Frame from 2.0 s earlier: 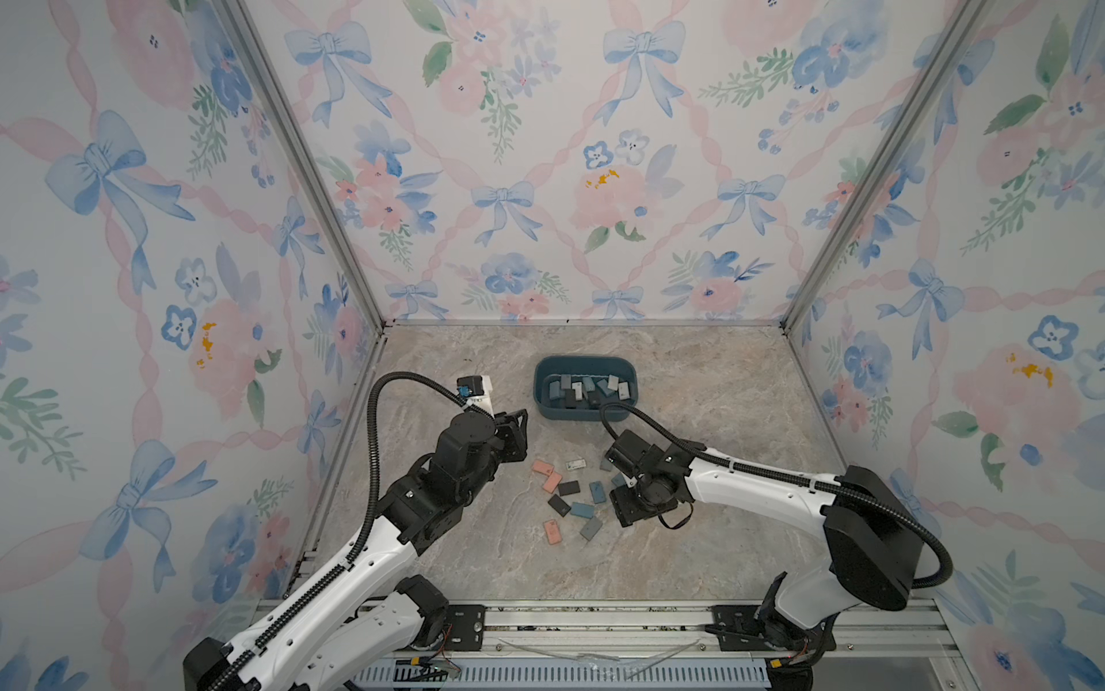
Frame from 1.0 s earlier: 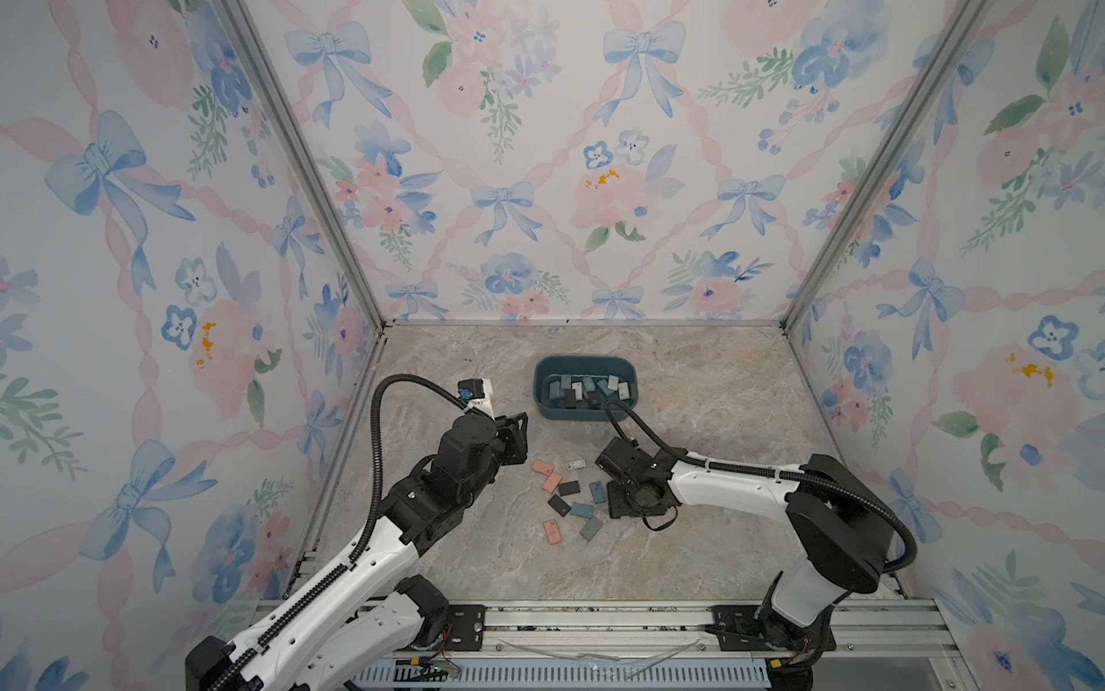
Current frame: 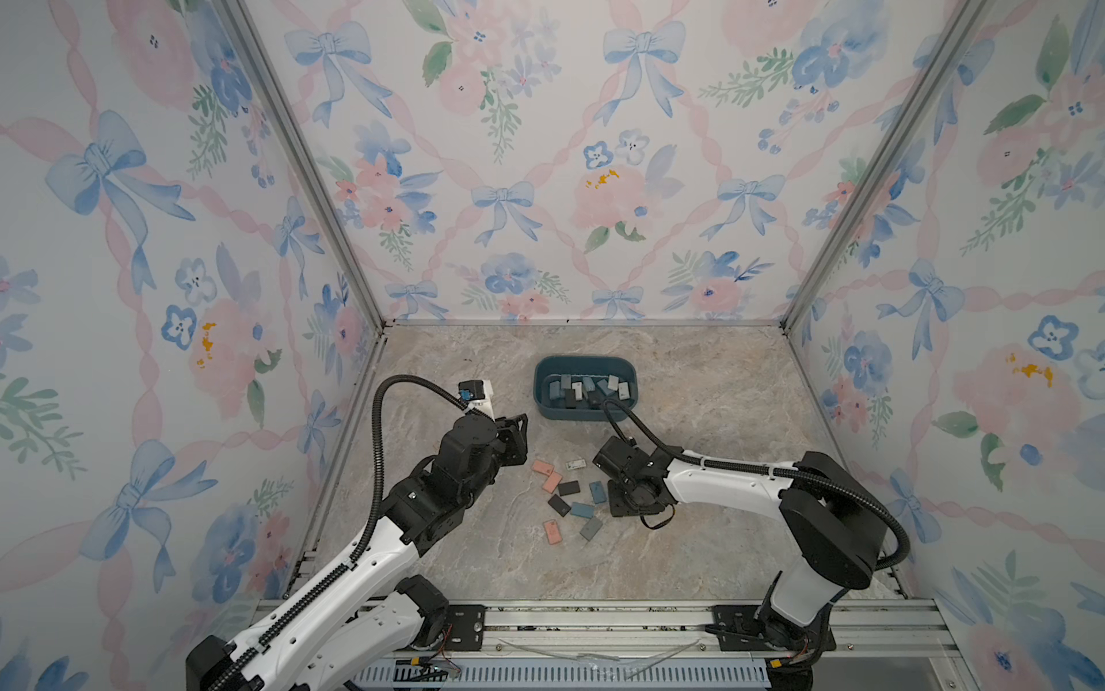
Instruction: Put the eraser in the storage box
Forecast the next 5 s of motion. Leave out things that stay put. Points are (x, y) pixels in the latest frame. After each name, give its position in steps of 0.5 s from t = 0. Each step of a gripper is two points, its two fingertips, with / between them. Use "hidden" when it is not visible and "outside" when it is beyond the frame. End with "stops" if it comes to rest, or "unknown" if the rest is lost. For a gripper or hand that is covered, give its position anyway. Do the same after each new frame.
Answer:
dark grey eraser: (627, 517) (627, 517) hidden hidden hidden hidden hidden (592, 404) stops
robot's left gripper: (507, 420)/(525, 418) (507, 420)/(525, 417) (508, 421)/(526, 418) (508, 428)/(526, 425) (509, 430)/(527, 427) (508, 431)/(526, 428) (509, 431)/(527, 428) (510, 433)/(529, 430) (520, 452)/(542, 446) (532, 480)/(555, 471) (531, 483)/(557, 471)
robot's right gripper: (615, 506)/(635, 504) (617, 507)/(637, 505) (616, 494)/(636, 492) (606, 437)/(626, 436) (589, 398)/(607, 396) (584, 397)/(602, 396) (583, 399)/(605, 398) (582, 392)/(606, 391) (595, 371)/(621, 371) (616, 389)/(643, 390) (632, 394)/(659, 396)

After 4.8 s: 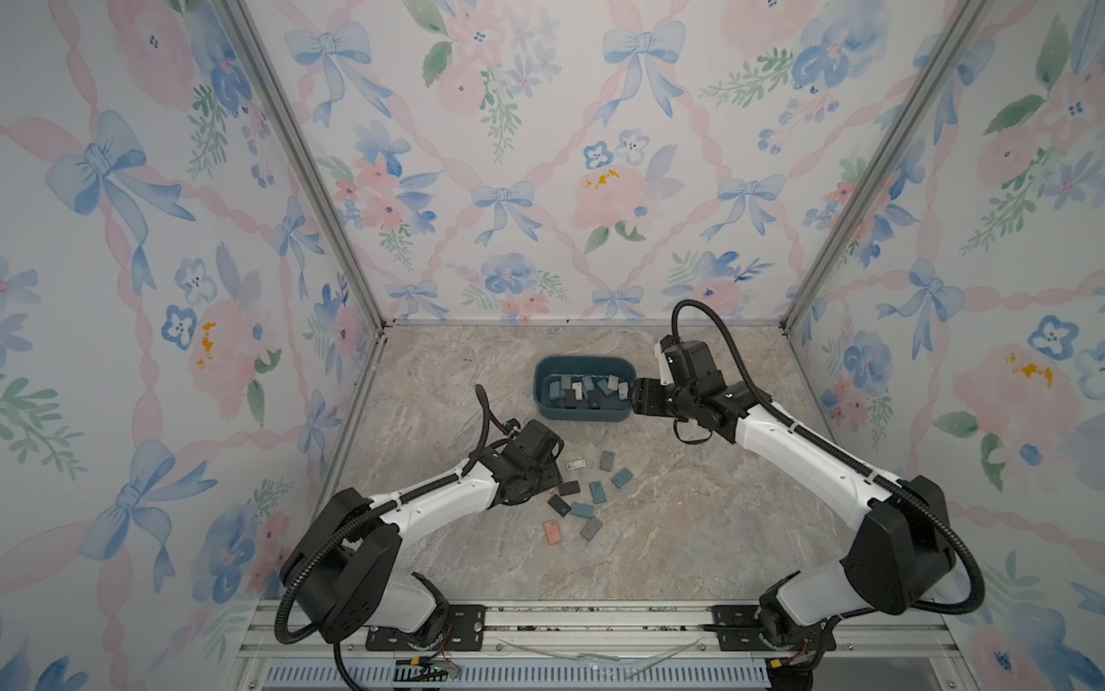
robot's left gripper: (530, 484)/(555, 472) (530, 480)/(555, 468) (531, 476)/(556, 465) (537, 465)/(560, 454) (544, 464)/(564, 458) (543, 464)/(559, 460) (545, 464)/(554, 462) (546, 463)/(554, 461) (549, 452)/(557, 451) (563, 395)/(570, 393) (567, 383)/(574, 383)
robot's right gripper: (629, 394)/(656, 396) (634, 392)/(660, 395) (637, 392)/(664, 395) (641, 392)/(668, 396) (642, 391)/(669, 395) (642, 392)/(669, 395) (643, 393)/(670, 396) (643, 395)/(670, 399) (644, 395)/(672, 399) (652, 398)/(679, 402) (663, 401)/(691, 406)

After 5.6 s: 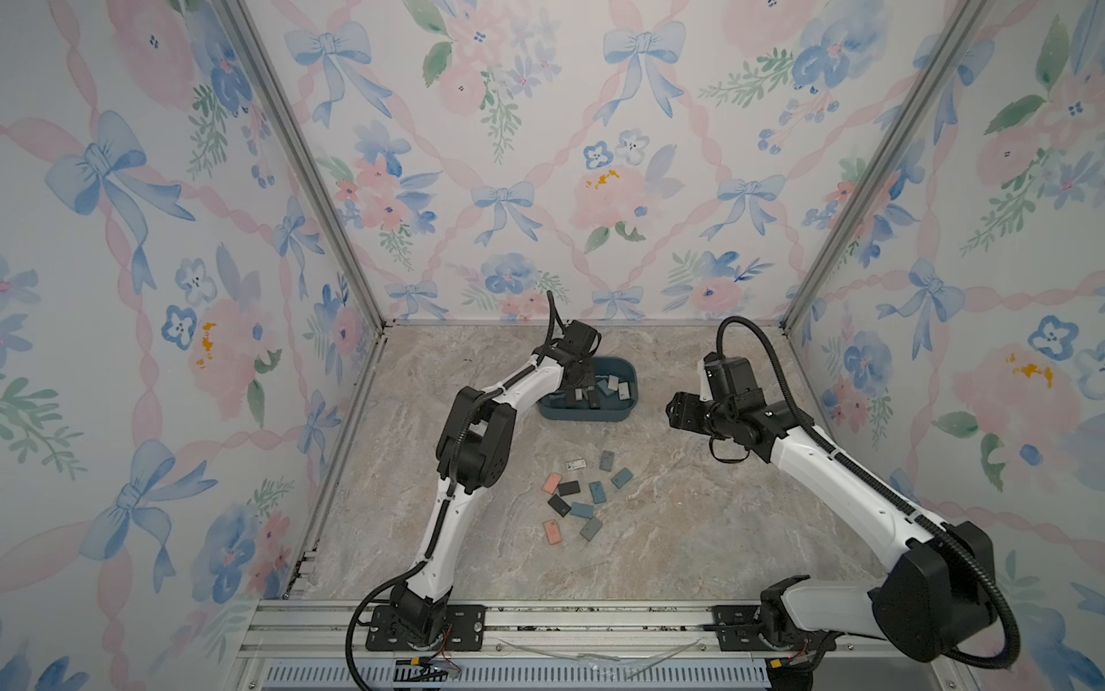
robot's left gripper: (575, 378)/(582, 377) (571, 376)/(583, 374) (571, 377)/(584, 375) (572, 371)/(587, 369) (545, 381)/(562, 378) (525, 386)/(544, 384) (517, 392)/(536, 390) (515, 396)/(534, 394) (508, 396)/(527, 393) stops
robot's right gripper: (668, 409)/(696, 415) (668, 410)/(697, 416) (671, 412)/(700, 419) (655, 434)/(683, 438) (634, 461)/(663, 465) (619, 476)/(649, 479) (618, 478)/(647, 482) (618, 476)/(644, 482) (613, 471)/(636, 479) stops

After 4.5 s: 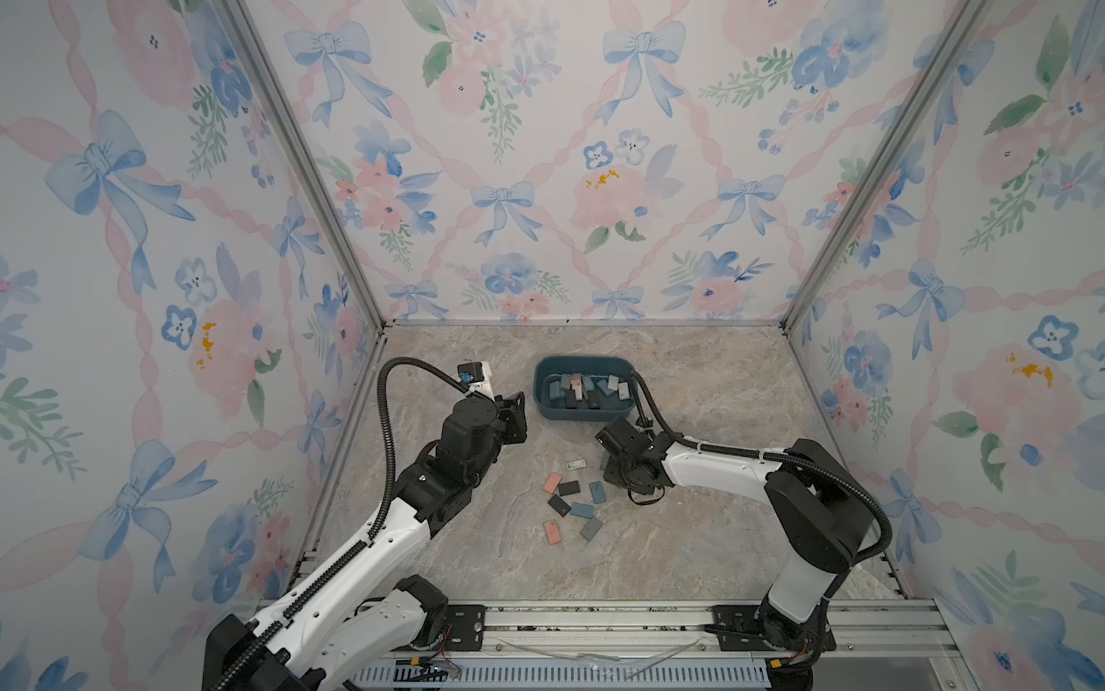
robot's right gripper: (613, 472)/(630, 478) (619, 476)/(632, 480) (621, 481)/(639, 483) (626, 482)/(636, 483) (632, 451)/(642, 451) (618, 391)/(627, 391) (598, 377)/(606, 377) (594, 380)/(602, 380) (597, 381)/(605, 380) (592, 382)/(607, 382) (600, 377)/(616, 377)

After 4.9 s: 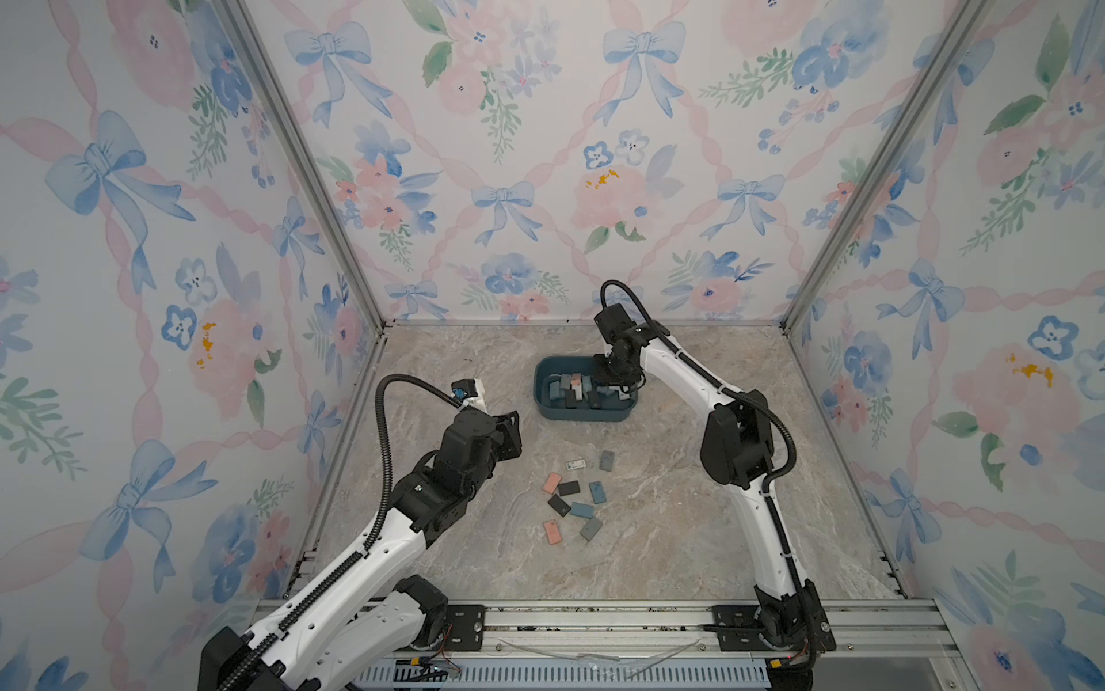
robot's left gripper: (498, 419)/(516, 414) (522, 435)/(540, 433) (544, 461)/(564, 463) (545, 470)/(568, 473) (545, 471)/(567, 474) (545, 474)/(563, 477) (542, 476)/(558, 478) (537, 481)/(552, 483) stops
robot's right gripper: (598, 380)/(614, 380) (615, 378)/(632, 378) (630, 396)/(649, 397) (636, 409)/(656, 411) (641, 418)/(660, 421) stops

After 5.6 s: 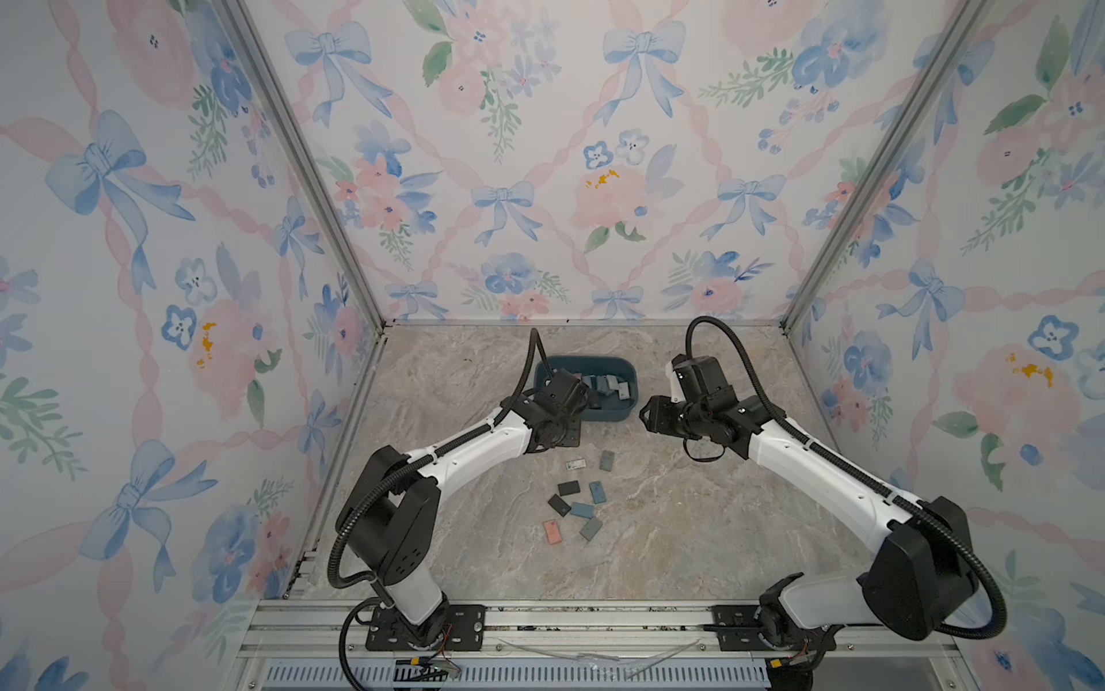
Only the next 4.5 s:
robot's left gripper: (558, 431)/(567, 432) (576, 395)/(584, 395) (585, 391)/(593, 391) (590, 389)/(599, 390) (588, 390)/(606, 391) (585, 373)/(607, 374) (578, 365)/(601, 367) (543, 378)/(565, 379) (517, 402)/(539, 403) (510, 412)/(532, 411)
robot's right gripper: (641, 414)/(660, 418) (654, 419)/(673, 423) (663, 423)/(682, 428) (664, 424)/(683, 430) (663, 424)/(682, 430) (659, 426)/(679, 431) (630, 448)/(650, 451) (616, 460)/(638, 461) (595, 459)/(620, 459) (595, 458)/(619, 457)

